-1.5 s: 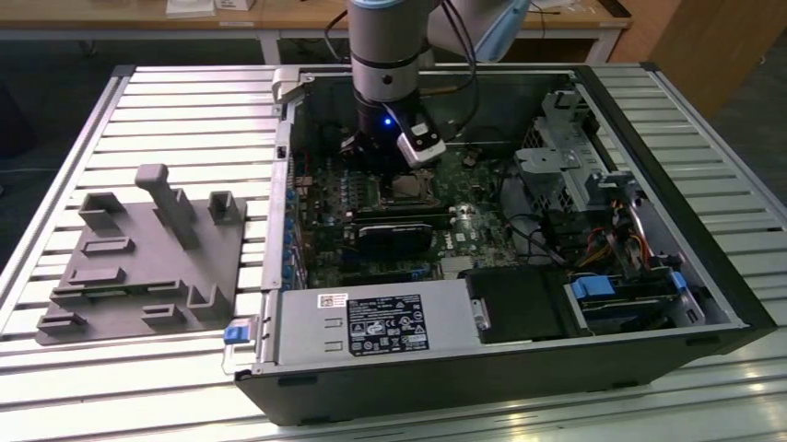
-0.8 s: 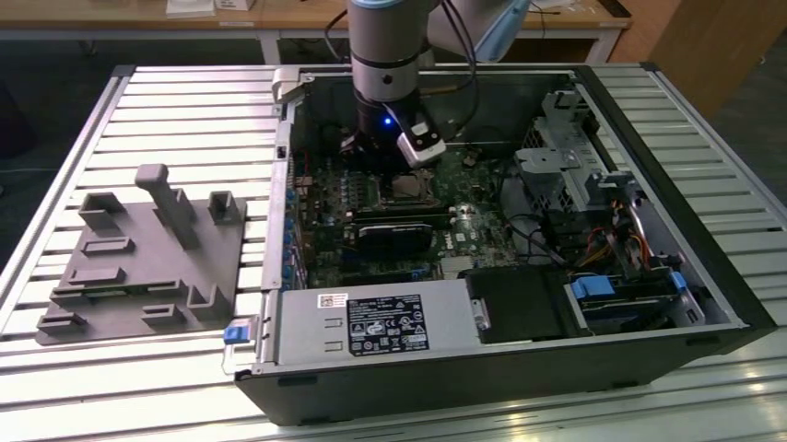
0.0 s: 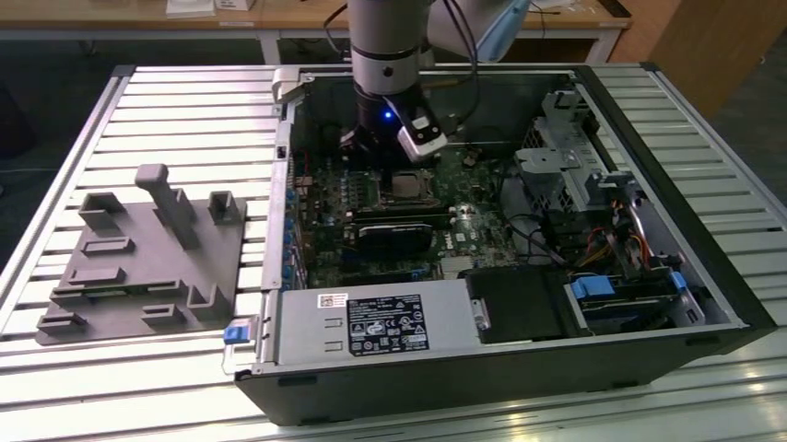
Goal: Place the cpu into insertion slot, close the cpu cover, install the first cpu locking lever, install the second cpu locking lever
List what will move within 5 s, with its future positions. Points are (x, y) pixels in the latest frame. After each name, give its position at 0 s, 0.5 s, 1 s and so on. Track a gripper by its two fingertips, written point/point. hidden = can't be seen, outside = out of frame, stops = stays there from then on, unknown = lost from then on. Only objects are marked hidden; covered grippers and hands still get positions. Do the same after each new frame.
gripper: (389, 190)/(389, 190) (389, 188)/(389, 188) (396, 187)/(395, 187) (406, 186)/(405, 186) (408, 185)/(408, 185) (409, 182)/(408, 183) (409, 178)/(409, 178) stops

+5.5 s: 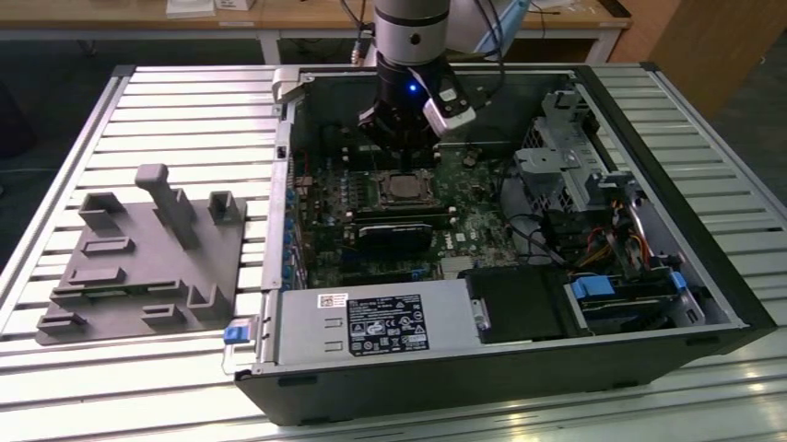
gripper: (407, 174)/(406, 174) (399, 175)/(399, 175) (391, 175)/(390, 175) (384, 175)/(383, 175) (377, 176)/(376, 176) (370, 176)/(370, 176) (367, 174)/(366, 174) (364, 167)/(364, 167) (363, 160)/(362, 160) (362, 154)/(361, 154) (364, 153)/(364, 153)

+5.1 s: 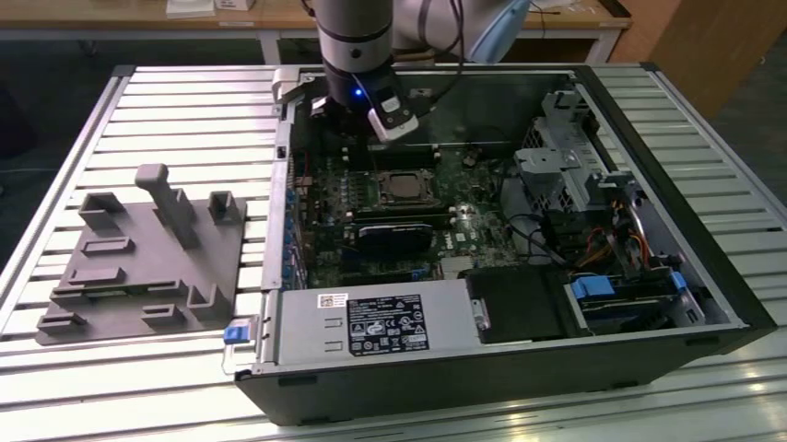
metal cpu locking lever: (374, 160) (384, 160) (398, 162) stops
gripper: (366, 153)/(365, 153) (375, 153)/(375, 153) (388, 152)/(387, 152) (392, 152)/(392, 152) (392, 151)/(392, 151) (398, 151)/(398, 151) (402, 152)/(402, 152) (404, 154)/(403, 154) (405, 156)/(405, 156) stops

